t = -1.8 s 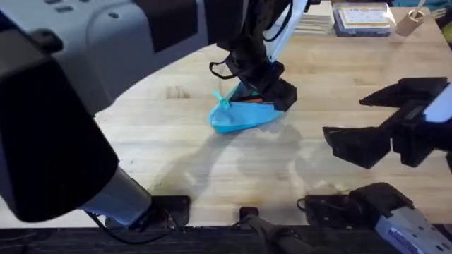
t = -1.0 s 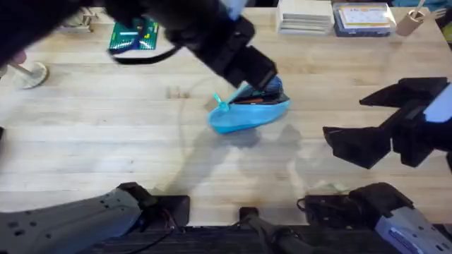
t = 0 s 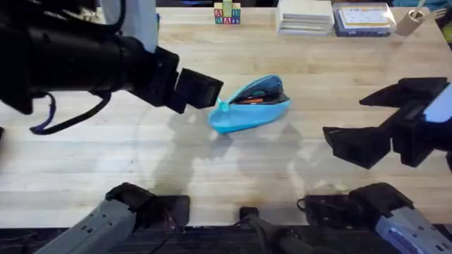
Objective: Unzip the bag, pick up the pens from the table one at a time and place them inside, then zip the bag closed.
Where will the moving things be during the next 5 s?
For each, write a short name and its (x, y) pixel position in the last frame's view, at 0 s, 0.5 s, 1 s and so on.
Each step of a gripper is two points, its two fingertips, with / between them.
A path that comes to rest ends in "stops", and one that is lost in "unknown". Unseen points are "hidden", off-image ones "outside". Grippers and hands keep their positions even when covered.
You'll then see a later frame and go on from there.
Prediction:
robot's left gripper: (168, 66)/(210, 84) (169, 77)/(208, 99) (179, 87)/(204, 120) (167, 86)/(184, 124) (173, 86)/(184, 123) (177, 88)/(186, 122) (168, 86)/(180, 118) (161, 84)/(174, 116) stops
robot's right gripper: (325, 124)/(361, 99) (325, 124)/(361, 99) (325, 124)/(361, 99) (323, 120)/(359, 94) (320, 110)/(356, 88) (314, 108)/(349, 92) (289, 115)/(321, 96) (244, 103)/(278, 79) (219, 91)/(256, 68) (216, 95)/(255, 78) (212, 111)/(244, 90)

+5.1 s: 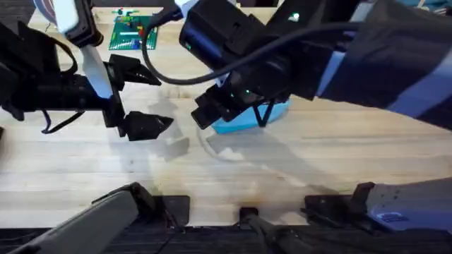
robot's left gripper: (161, 84)/(174, 116) (161, 84)/(174, 116) (161, 84)/(174, 116) (161, 85)/(174, 117) (161, 85)/(174, 117) (161, 85)/(174, 117) (162, 83)/(176, 115) (185, 86)/(190, 117) (203, 90)/(204, 119) (215, 104)/(215, 134) (215, 95)/(217, 127)
robot's right gripper: (212, 112)/(244, 90) (206, 117)/(232, 93) (211, 114)/(226, 100) (214, 108)/(221, 101) (220, 106)/(222, 104) (222, 101)/(222, 101) (224, 89)/(224, 89) stops

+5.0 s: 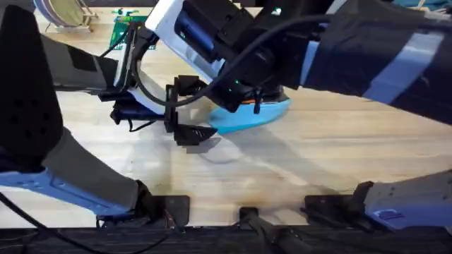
robot's left gripper: (215, 95)/(217, 127) (215, 93)/(217, 125) (220, 93)/(221, 126) (220, 106)/(220, 112) stops
robot's right gripper: (225, 89)/(225, 89) (225, 89)/(225, 89) (225, 89)/(225, 89) (225, 89)/(225, 89) (227, 91)/(227, 91) (236, 86)/(236, 86) (255, 75)/(255, 75) (274, 68)/(274, 68) (288, 72)/(288, 72) (298, 74)/(298, 74) (316, 73)/(316, 73)

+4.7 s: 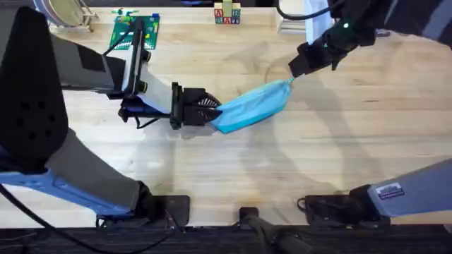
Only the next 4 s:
robot's left gripper: (221, 108)/(221, 109) (221, 109)/(221, 109) (221, 109)/(221, 109) (221, 109)/(221, 109) (221, 109)/(221, 109) (220, 93)/(222, 126) (213, 86)/(216, 118) (206, 77)/(205, 118) (180, 94)/(199, 127)
robot's right gripper: (298, 72)/(298, 72) (321, 72)/(321, 72) (330, 57)/(330, 57) (337, 55)/(337, 55) (328, 100)/(372, 79) stops

